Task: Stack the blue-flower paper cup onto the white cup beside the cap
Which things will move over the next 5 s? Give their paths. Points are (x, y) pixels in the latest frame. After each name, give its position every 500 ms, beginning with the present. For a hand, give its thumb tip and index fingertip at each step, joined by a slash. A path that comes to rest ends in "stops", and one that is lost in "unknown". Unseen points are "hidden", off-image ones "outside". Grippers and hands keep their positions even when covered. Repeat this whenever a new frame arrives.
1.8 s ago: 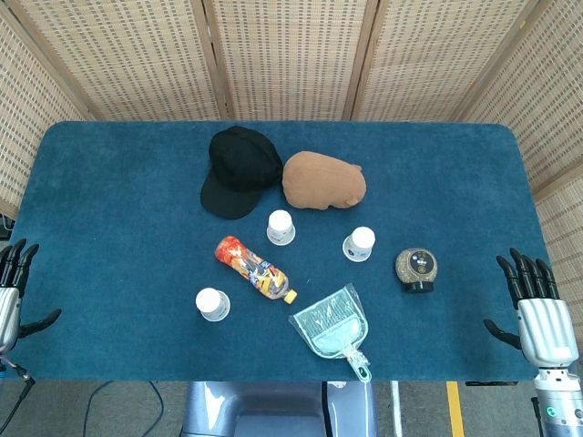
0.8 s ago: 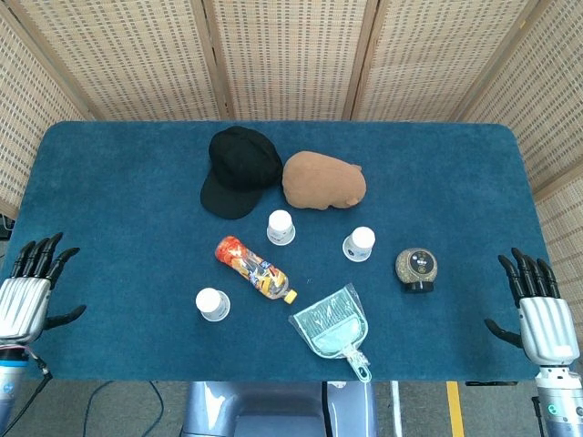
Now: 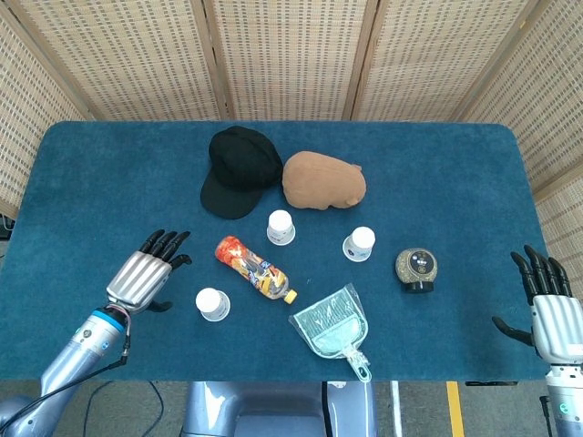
white paper cup with blue print: (212, 304) (212, 304) (212, 304) (216, 303) (227, 271) (246, 236) (266, 220) (279, 223) stops
left robot hand: (170, 304)/(190, 262) (192, 316)/(215, 276) (200, 317)/(220, 282) (202, 315)/(221, 282) (208, 287)/(228, 250) (227, 252)/(247, 213) (252, 233)/(271, 196) (267, 231)/(291, 189) (245, 237)/(267, 179) (179, 254)/(186, 188) (106, 286)/(91, 219)
right robot hand: (494, 318)/(512, 253) (496, 318)/(516, 252) (499, 315)/(523, 249) (502, 314)/(528, 249) (502, 313)/(528, 248) (505, 310)/(531, 246) (506, 308)/(533, 245) (503, 307)/(529, 244) (498, 307)/(522, 245) (488, 310)/(507, 246) (454, 290)/(463, 229)

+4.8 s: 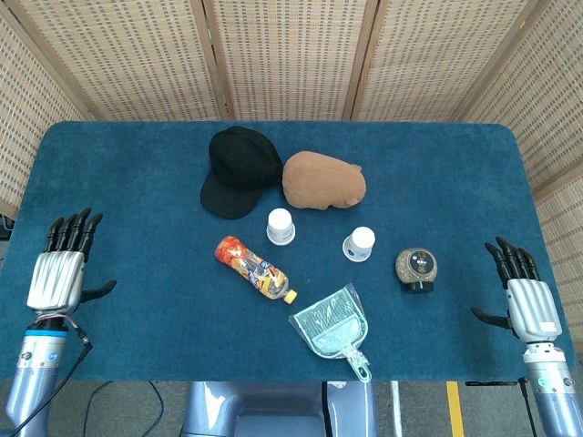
white paper cup with blue flowers: (359, 244) (359, 244) (359, 244) (359, 244) (359, 244) (357, 247) (348, 236) (321, 230) (298, 226) (289, 220) (278, 220)
left robot hand: (115, 282)/(101, 215) (94, 292)/(75, 225) stops
right robot hand: (472, 309)/(486, 244) (428, 263)/(430, 208) (384, 239)/(376, 191) (380, 252)/(371, 210) (372, 258)/(363, 220) (361, 259)/(354, 228) (352, 250)/(347, 216) (325, 246)/(318, 213) (301, 241)/(294, 208) (291, 235)/(284, 202) (280, 233)/(273, 195)

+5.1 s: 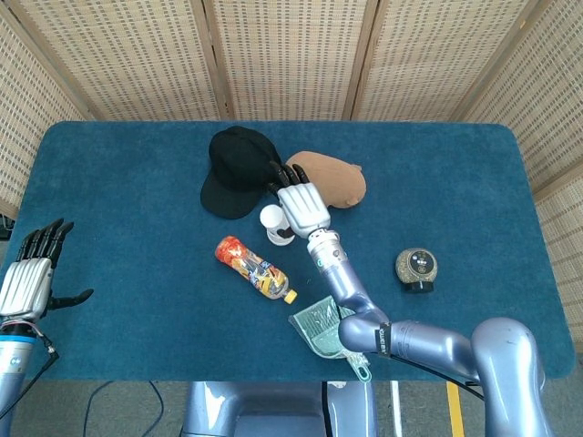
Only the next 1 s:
right robot hand: (278, 232)/(271, 193) (305, 237)/(294, 182) (372, 268)/(360, 196)

